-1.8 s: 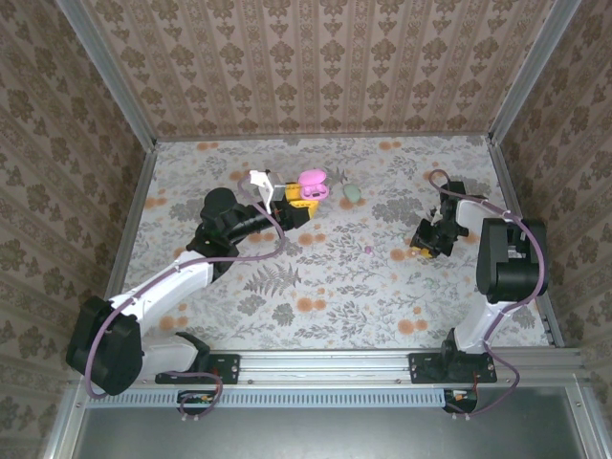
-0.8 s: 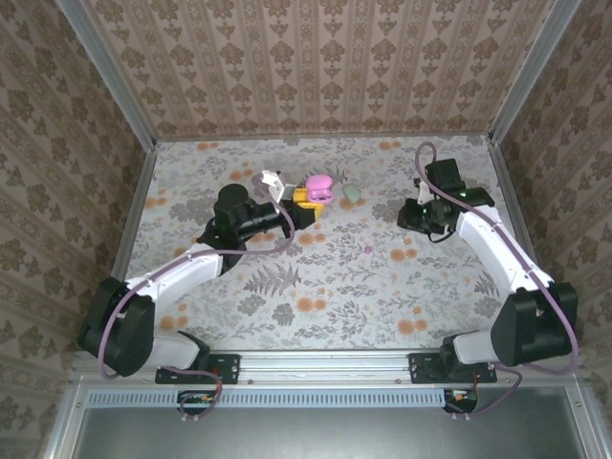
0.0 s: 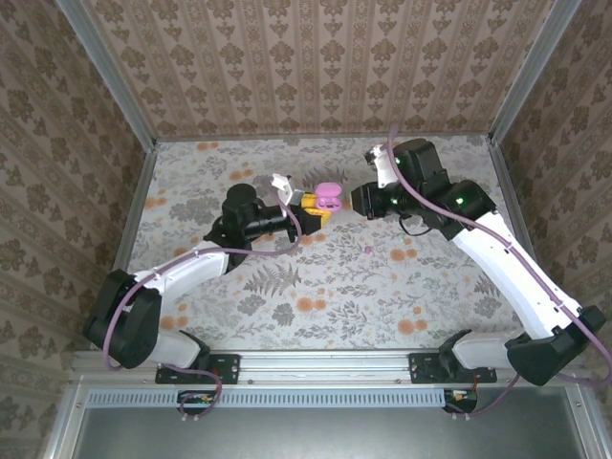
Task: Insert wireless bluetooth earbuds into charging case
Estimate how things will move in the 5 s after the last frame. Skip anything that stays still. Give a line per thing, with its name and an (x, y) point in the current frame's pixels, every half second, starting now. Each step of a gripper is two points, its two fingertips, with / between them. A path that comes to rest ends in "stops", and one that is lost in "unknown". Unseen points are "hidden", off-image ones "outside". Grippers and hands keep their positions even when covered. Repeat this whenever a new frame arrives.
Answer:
robot's right gripper: (349, 196)/(355, 195) (337, 198)/(342, 196) (333, 196)/(339, 194) (332, 198)/(337, 195) (329, 200)/(336, 196) (329, 201)/(337, 197) (339, 194)/(350, 189) (341, 190)/(350, 189) (331, 194)/(340, 194) (332, 195)/(339, 195) (337, 193)/(345, 193)

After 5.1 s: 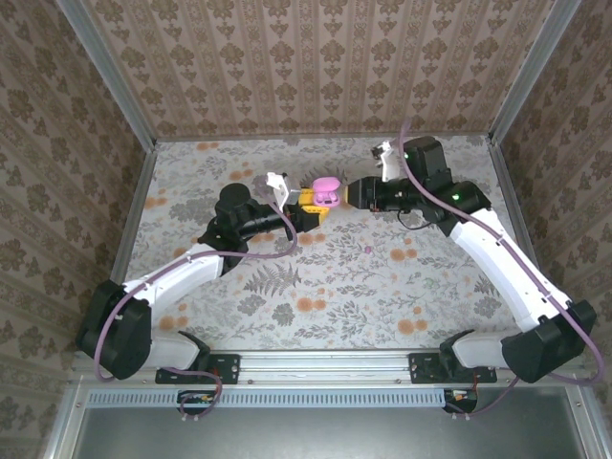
robot's right gripper: (343, 192)/(352, 193) (369, 227)/(379, 230) (364, 246)/(374, 248) (360, 246)/(370, 247) (360, 249)/(369, 250) (362, 249)/(370, 250) (363, 249)/(371, 250) (364, 249)/(372, 250) (365, 249)/(371, 249) (365, 245)/(371, 246) (369, 204)/(375, 205)

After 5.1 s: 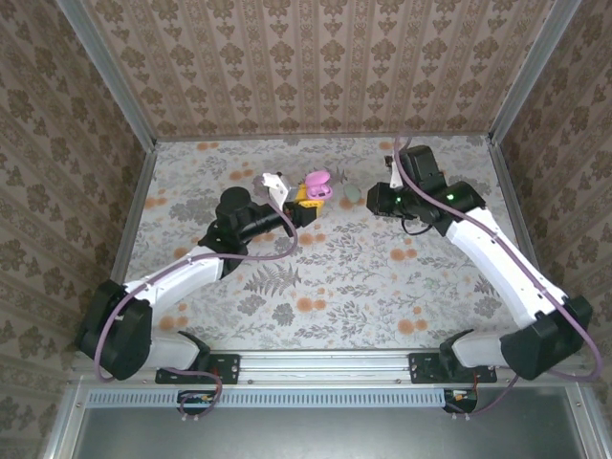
robot's right gripper: (366, 198)/(373, 199) (321, 184)/(327, 184) (307, 186)/(313, 185) (307, 188)/(314, 187) (306, 188)/(313, 187) (305, 188)/(313, 187) (305, 188)/(314, 187) (305, 188)/(314, 187) (305, 188)/(315, 187) (308, 189)/(318, 188) (314, 184)/(321, 183)

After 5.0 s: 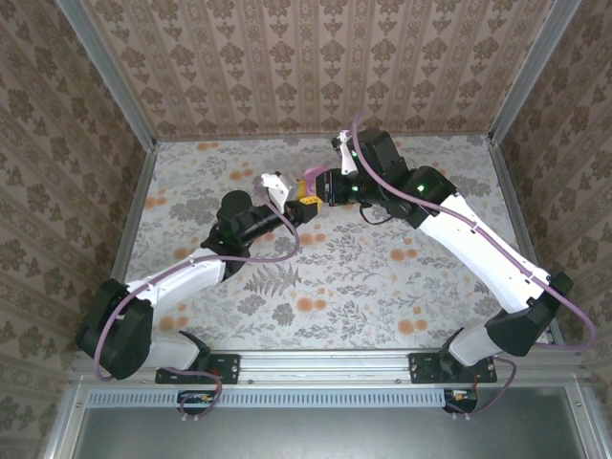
pink charging case: (318, 182) (318, 183) (318, 183) (320, 186) (330, 193) (330, 195) (328, 193) (326, 192) (324, 191) (320, 194) (313, 207)
pink earbud: (314, 189) hidden hidden (318, 192) (325, 199) (325, 199) hidden hidden hidden hidden hidden
robot's left gripper: (314, 186)/(322, 194) (314, 186)/(322, 195) (314, 186)/(322, 195) (318, 190)/(325, 199) (327, 197)/(332, 208) (327, 198)/(331, 208) (324, 193)/(330, 203) (323, 191)/(328, 201) (321, 189)/(327, 199) (320, 187)/(328, 199) (311, 192)/(324, 210)
robot's right gripper: (314, 184)/(321, 183) (311, 186)/(316, 186) (309, 186)/(315, 186) (339, 168)/(349, 169) (335, 164)/(347, 169) (325, 173)/(336, 179) (327, 177)/(338, 183) (324, 185)/(335, 192) (320, 188)/(326, 197) (322, 188)/(325, 193) (327, 186)/(330, 190)

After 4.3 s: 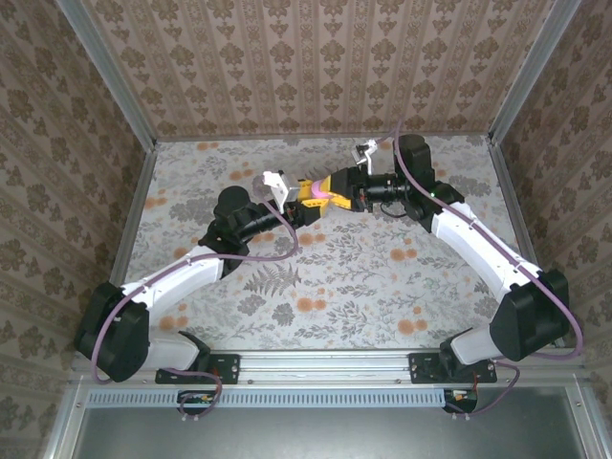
pink charging case: (322, 189) (316, 202) (309, 215) (303, 227) (303, 229) stops
robot's left gripper: (321, 187)/(327, 197) (318, 188)/(328, 204) (290, 187)/(307, 205) (254, 186)/(278, 199) (244, 187)/(270, 199) (248, 189)/(274, 200) (249, 188)/(274, 199) (260, 187)/(284, 198) stops
robot's right gripper: (321, 188)/(324, 195) (327, 187)/(329, 192) (323, 193)/(327, 198) (298, 221)/(303, 226) (293, 224)/(298, 229) (296, 227)/(304, 233) (314, 221)/(327, 229) (349, 176)/(365, 181) (342, 186)/(362, 186) (339, 193)/(356, 190) (342, 195)/(353, 192)

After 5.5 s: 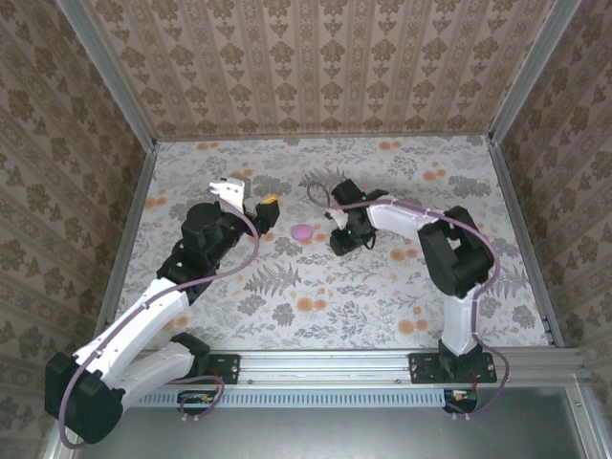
mint green charging case: hidden hidden (342, 256) (343, 256) (343, 256) (339, 252) (333, 242) (327, 232) (326, 228) (327, 225) (325, 214)
robot's left gripper: (249, 189)/(274, 196) (245, 190)/(269, 196) (240, 195)/(265, 201) (235, 194)/(260, 200) (235, 194)/(260, 200) (235, 194)/(260, 200) (267, 201)/(286, 203) (302, 214)/(314, 216) (317, 220)/(326, 222) (324, 222)/(327, 223) (318, 202)/(320, 201)
robot's right gripper: (336, 248)/(346, 243) (333, 264)/(350, 252) (342, 262)/(360, 250) (336, 266)/(353, 254) (335, 263)/(349, 252) (335, 263)/(344, 255) (324, 249)/(331, 238) (320, 241)/(327, 227) (318, 235)/(325, 221) (315, 231)/(323, 216) (325, 224)/(336, 202)

